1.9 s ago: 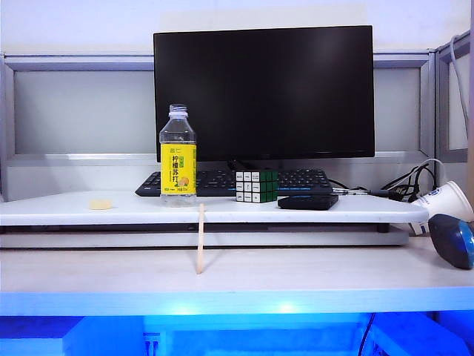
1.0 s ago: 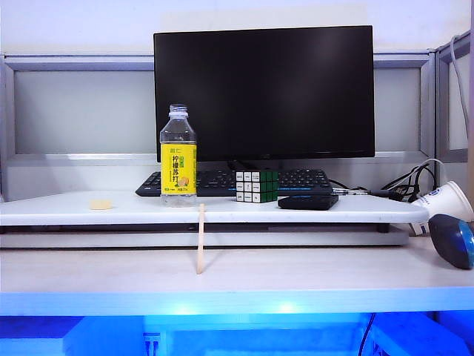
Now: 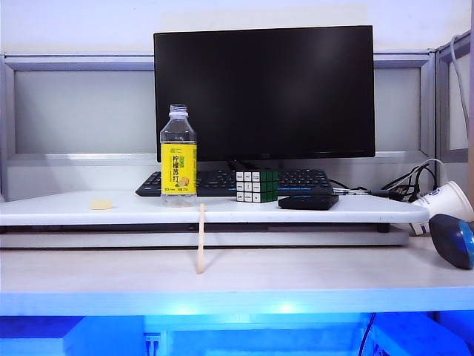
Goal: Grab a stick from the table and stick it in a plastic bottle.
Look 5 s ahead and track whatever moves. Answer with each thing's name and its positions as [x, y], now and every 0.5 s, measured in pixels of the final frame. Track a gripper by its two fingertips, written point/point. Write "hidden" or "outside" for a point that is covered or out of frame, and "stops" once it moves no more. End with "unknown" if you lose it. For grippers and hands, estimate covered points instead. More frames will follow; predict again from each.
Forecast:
thin wooden stick: [201, 238] [201, 238] [201, 238] [201, 238] [201, 238] [201, 238] [200, 223] [199, 166] [198, 110] [196, 65] [193, 49]
robot's right gripper: outside outside/[418, 19] [321, 26]/[347, 78] [257, 97]/[299, 159] [219, 154]/[257, 199] [179, 200]/[222, 239] [186, 228]/[207, 246] [194, 221]/[196, 223] [191, 86]/[193, 88] [195, 48]/[197, 50] [190, 38]/[191, 40]

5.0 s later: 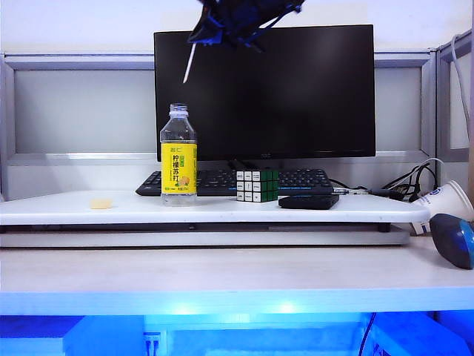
thin wooden stick: [193, 48] [191, 57] [187, 68] [184, 72] [179, 81] [179, 82] [181, 83] [180, 150] [179, 169] stops
robot's right gripper: [192, 35]/[194, 37] [186, 48]/[187, 49] [184, 58]/[185, 59] [180, 63]/[182, 64] [174, 69]/[176, 70] [175, 72]/[177, 73] [177, 73]/[178, 73] [175, 62]/[182, 65] [189, 33]/[190, 33] [218, 23]/[219, 24] outside

